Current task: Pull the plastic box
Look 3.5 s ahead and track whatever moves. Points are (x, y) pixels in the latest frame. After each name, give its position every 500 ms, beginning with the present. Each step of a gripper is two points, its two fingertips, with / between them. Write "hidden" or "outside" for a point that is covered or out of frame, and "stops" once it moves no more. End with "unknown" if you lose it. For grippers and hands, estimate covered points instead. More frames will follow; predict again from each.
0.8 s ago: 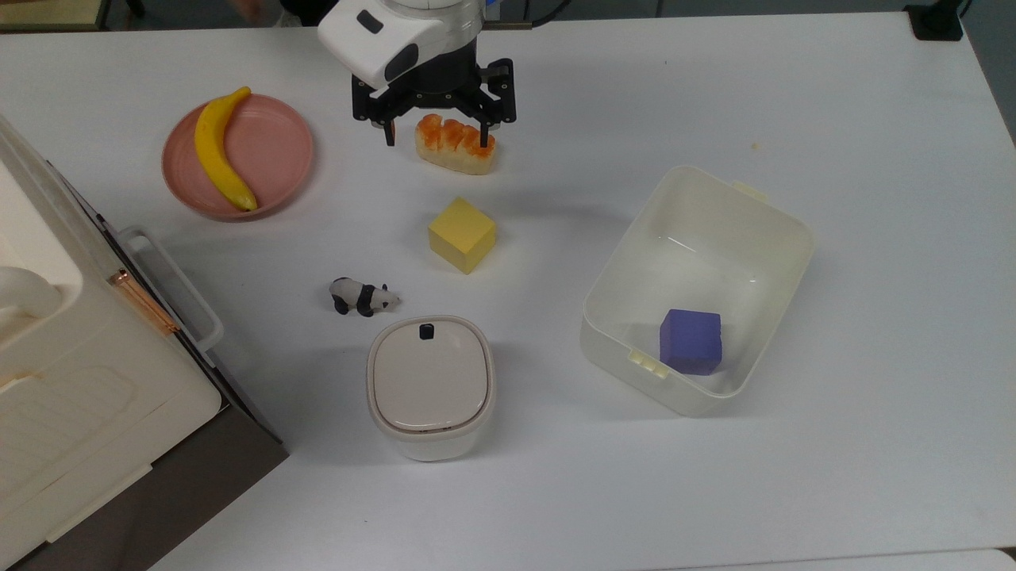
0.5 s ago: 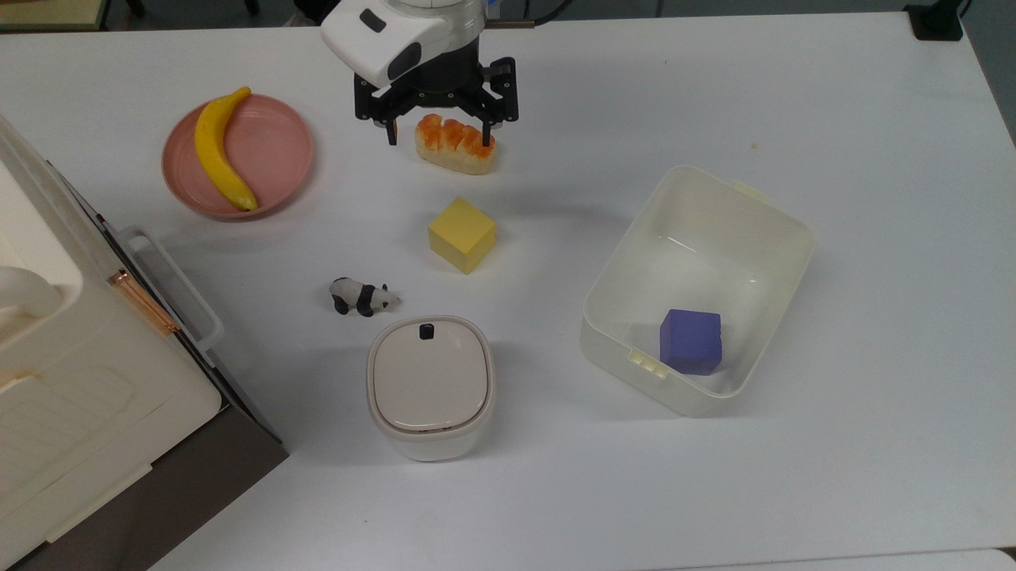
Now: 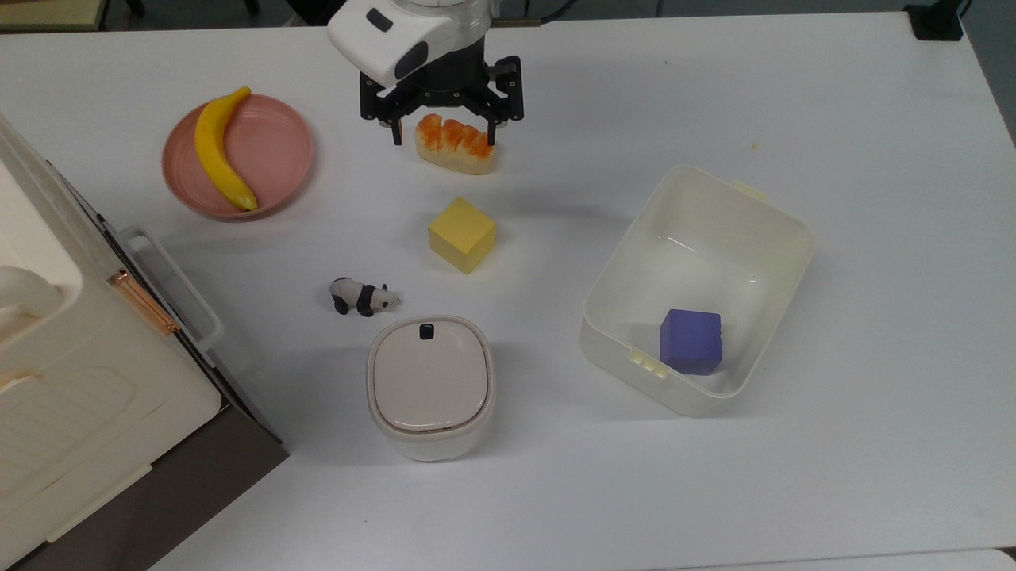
translucent plastic box: (697, 292) (697, 292) (697, 292) (697, 292) (688, 287) (625, 260) (581, 244) (581, 244)
purple cube: (691, 341) (691, 341) (691, 341) (690, 341) (684, 338) (625, 309) (583, 295) (583, 295)
robot gripper: (398, 144)/(491, 144) (478, 184)/(561, 152) (573, 271)/(630, 223) (648, 285)/(694, 233) (607, 281)/(651, 228) (546, 257)/(592, 206) (482, 231)/(535, 182) (457, 170)/(535, 130)

